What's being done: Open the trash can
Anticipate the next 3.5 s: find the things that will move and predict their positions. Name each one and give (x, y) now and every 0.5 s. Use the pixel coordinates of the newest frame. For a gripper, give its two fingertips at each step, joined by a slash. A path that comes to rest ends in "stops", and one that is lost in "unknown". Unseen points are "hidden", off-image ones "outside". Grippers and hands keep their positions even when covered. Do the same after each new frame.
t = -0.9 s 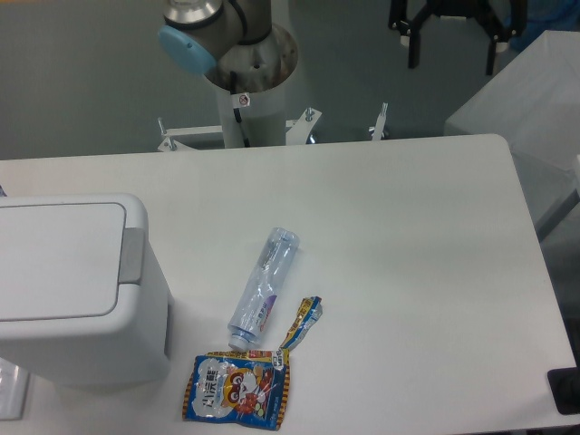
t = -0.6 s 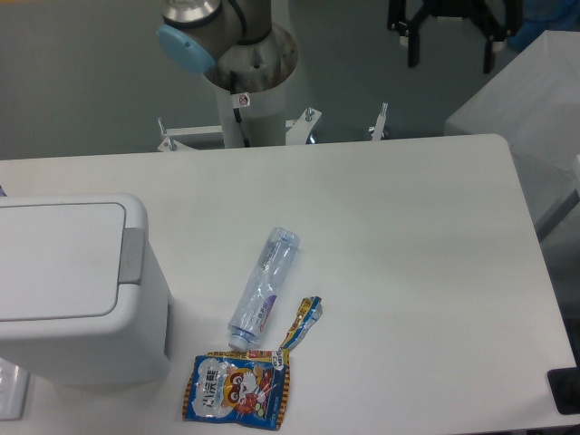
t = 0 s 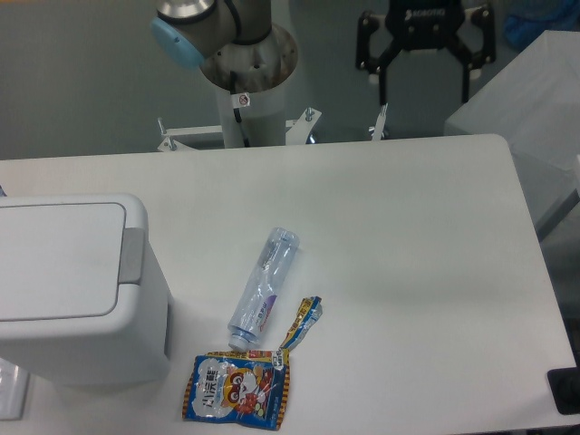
gripper: (465, 99)/(389, 104) (416, 137)/(342, 143) (356, 200)/(289, 192) (301, 228)/(230, 232) (242, 243)/(170, 245) (217, 248)/(144, 251) (213, 253)/(141, 256) (212, 256)/(141, 260)

